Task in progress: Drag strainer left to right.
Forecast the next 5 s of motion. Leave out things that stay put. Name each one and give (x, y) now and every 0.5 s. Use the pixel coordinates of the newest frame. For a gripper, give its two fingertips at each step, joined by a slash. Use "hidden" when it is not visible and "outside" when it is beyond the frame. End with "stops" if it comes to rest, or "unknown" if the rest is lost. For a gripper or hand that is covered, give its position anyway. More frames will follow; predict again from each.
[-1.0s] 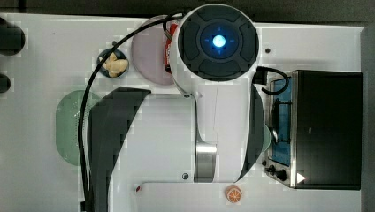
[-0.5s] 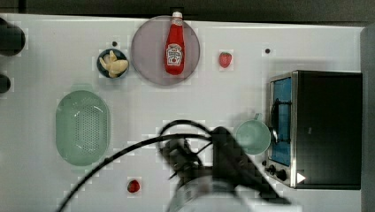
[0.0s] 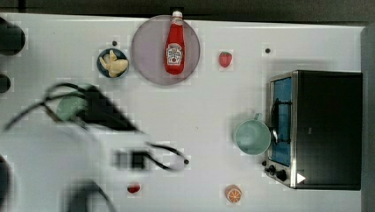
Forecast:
green oval strainer: (83, 127) (83, 127) (83, 127) (83, 127) (83, 127) (90, 127) (107, 126) (132, 125) (156, 126) (181, 126) (195, 128)
gripper: (132, 155)/(103, 124) (73, 163)/(57, 136) (66, 157)/(57, 129) (91, 146)/(90, 121) (101, 145)/(101, 121) (112, 143)/(112, 120) (127, 137)/(129, 113) (154, 143)/(156, 119) (175, 138)/(176, 115) (196, 139)/(197, 116) (217, 141)/(219, 118)

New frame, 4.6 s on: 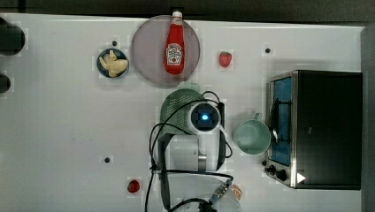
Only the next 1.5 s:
green oval strainer: (184, 126) (196, 128) (204, 129) (205, 129)
gripper: (199, 138)/(200, 115) (218, 141)/(220, 118) (212, 147)/(204, 123) (217, 138)/(200, 107)

